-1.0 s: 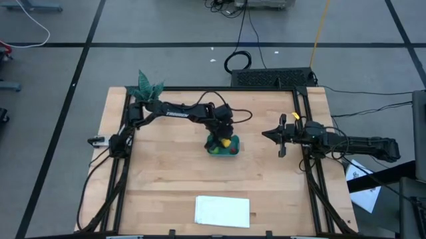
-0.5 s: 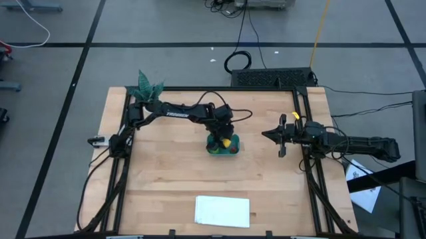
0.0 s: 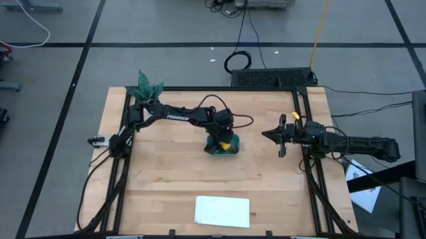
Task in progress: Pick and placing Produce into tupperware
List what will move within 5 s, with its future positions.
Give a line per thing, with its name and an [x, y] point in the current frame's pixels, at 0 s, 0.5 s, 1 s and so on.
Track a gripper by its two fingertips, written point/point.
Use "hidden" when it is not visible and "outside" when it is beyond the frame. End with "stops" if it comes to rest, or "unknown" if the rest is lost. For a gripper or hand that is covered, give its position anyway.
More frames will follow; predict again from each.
robot's left gripper: [229, 144]/[224, 151] [228, 145]/[223, 152] [228, 146]/[223, 153] [228, 144]/[222, 153] [230, 135]/[225, 145] [207, 127]/[206, 131] [194, 140]/[194, 140] [184, 137]/[184, 137] [179, 138]/[179, 138] stops

